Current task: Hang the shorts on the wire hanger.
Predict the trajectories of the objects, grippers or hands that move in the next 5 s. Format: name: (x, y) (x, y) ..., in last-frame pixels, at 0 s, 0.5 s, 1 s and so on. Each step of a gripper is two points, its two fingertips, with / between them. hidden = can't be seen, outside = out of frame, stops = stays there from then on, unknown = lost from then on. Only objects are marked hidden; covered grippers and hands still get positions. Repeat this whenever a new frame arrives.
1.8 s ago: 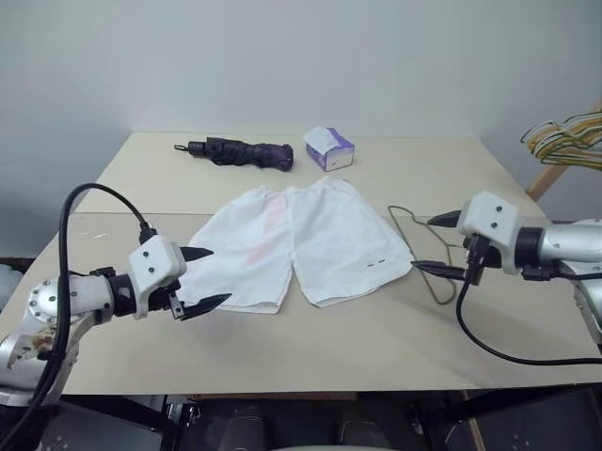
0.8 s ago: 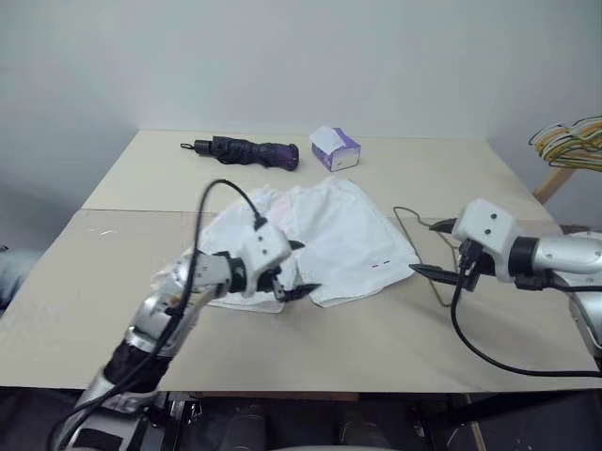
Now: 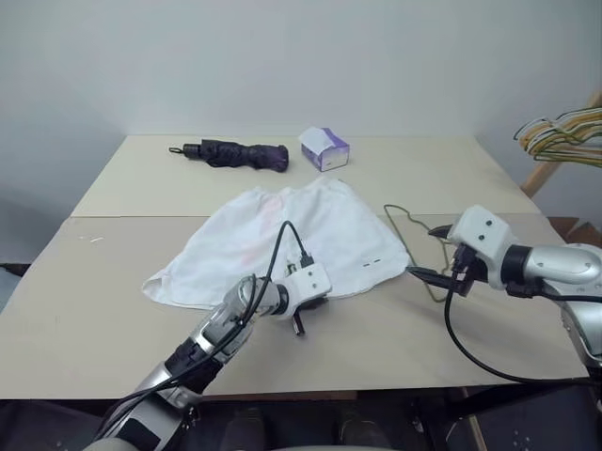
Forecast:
white shorts: (282, 248) (257, 257) (240, 259) (235, 258) (234, 258) (227, 258) (219, 257) (215, 259) (262, 239) (277, 238) (262, 265)
left gripper: (325, 297)/(328, 301) (229, 284)/(232, 288) (195, 284)/(192, 308) (236, 296)/(235, 337) (261, 313)/(263, 340) (239, 318)/(241, 329) (207, 311)/(210, 319) (200, 301)/(203, 308) (234, 251)/(237, 255) (218, 259)/(220, 264) (184, 333)/(186, 339)
right gripper: (427, 233)/(405, 269) (424, 231)/(402, 266) (419, 234)/(397, 268) (418, 236)/(397, 270) (414, 230)/(393, 265) (384, 225)/(371, 260) (340, 228)/(338, 262) (325, 236)/(325, 253) (359, 222)/(358, 229) (367, 252)/(366, 257) (356, 297)/(356, 302)

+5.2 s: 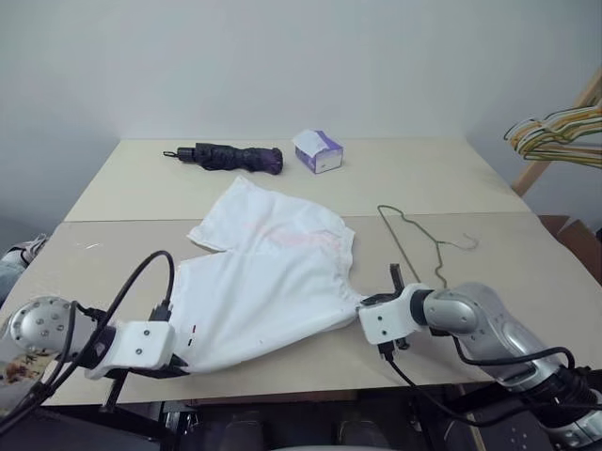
white shorts: (263, 280) (266, 297) stops
green wire hanger: (427, 246) (427, 246) (424, 246) (420, 245) (407, 231) (394, 217) (341, 189) (318, 184) (305, 175) (289, 160) (278, 147)
left gripper: (188, 365)/(190, 373) (192, 381)/(170, 391) (214, 323)/(199, 350) (262, 244)/(268, 293) (282, 234)/(296, 264) (301, 225)/(324, 235) (315, 185)/(322, 188) (310, 180)/(313, 182) (294, 174)/(296, 177) (272, 161)/(274, 165) (258, 151)/(260, 155)
right gripper: (358, 303)/(358, 308) (366, 313)/(369, 334) (380, 282)/(378, 312) (400, 236)/(384, 261) (395, 239)/(385, 255) (390, 243)/(386, 248) (351, 237)/(349, 241) (337, 238)/(335, 241) (338, 242)/(337, 250) (341, 251)/(341, 267) (331, 262)/(329, 287)

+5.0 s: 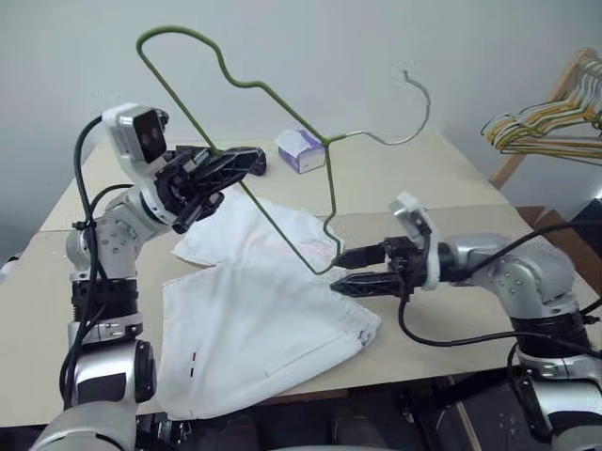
green wire hanger: (278, 147) (287, 148) (288, 148) (318, 161) (395, 191) (420, 284) (421, 288) (408, 280) (394, 271) (372, 266) (362, 245)
left gripper: (258, 151)/(260, 155) (269, 151)/(270, 155) (274, 150)/(271, 158) (268, 173)/(268, 190) (251, 231)/(261, 262) (260, 249)/(265, 287) (262, 253)/(268, 289) (264, 253)/(271, 290) (266, 254)/(274, 290) (270, 256)/(279, 294) (272, 256)/(280, 294)
right gripper: (331, 262)/(329, 287) (315, 254)/(311, 276) (310, 262)/(307, 274) (331, 266)/(329, 270) (387, 270)/(385, 272) (432, 346)/(431, 350) (440, 351)/(438, 355) (434, 341)/(432, 345) (427, 331)/(426, 336) (408, 320)/(407, 323) (391, 298)/(390, 301)

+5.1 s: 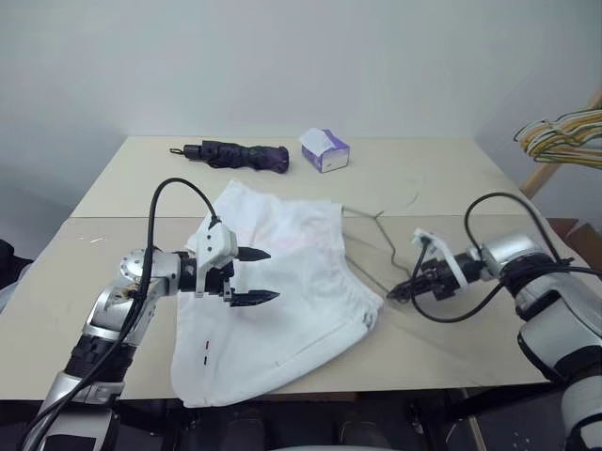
white shorts: (266, 292) (266, 292) (261, 299) (258, 302) (252, 296) (247, 290) (243, 287) (242, 284) (256, 283) (279, 266) (292, 255)
green wire hanger: (360, 241) (343, 215) (314, 219) (301, 223) (295, 209) (289, 196) (284, 187) (275, 187) (265, 207) (271, 210) (277, 205)
left gripper: (272, 256)/(280, 294) (255, 206)/(263, 248) (250, 160)/(251, 206) (263, 210)/(262, 236) (258, 206)/(258, 223) (253, 202)/(254, 209) (249, 198)/(250, 201) (239, 199)/(241, 202) (227, 217)/(229, 219) (230, 219)/(232, 222) (234, 214)/(236, 217)
right gripper: (388, 293)/(387, 297) (375, 271)/(374, 275) (363, 259)/(362, 263) (359, 259)/(357, 263) (374, 248)/(367, 258) (389, 236)/(377, 254) (367, 252)/(355, 267) (342, 264)/(340, 269) (355, 252)/(354, 256) (361, 208)/(359, 212) (348, 188)/(346, 193)

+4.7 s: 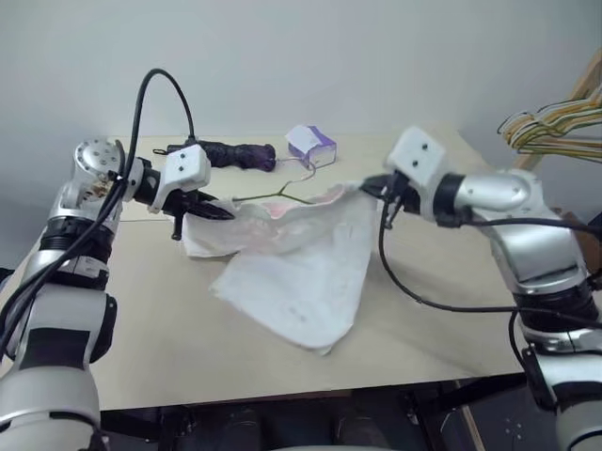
white shorts: (290, 256) (293, 255) (293, 256) (296, 260) (298, 261) (309, 263) (377, 258) (484, 257) (570, 255) (569, 256) (566, 264)
green wire hanger: (276, 206) (278, 204) (281, 203) (284, 206) (286, 207) (323, 203) (375, 194) hidden hidden hidden hidden
left gripper: (233, 215)/(235, 218) (235, 214)/(237, 216) (239, 212)/(241, 215) (243, 214)/(245, 217) (239, 203)/(249, 222) (225, 150)/(239, 190) (233, 139)/(246, 182) (262, 153)/(274, 197) (286, 165)/(297, 210) stops
right gripper: (361, 183)/(359, 188) (339, 192)/(337, 197) (341, 195)/(332, 219) (339, 210)/(331, 229) (336, 222)/(332, 231) (360, 235)/(358, 238) (397, 238)/(396, 241) outside outside outside outside

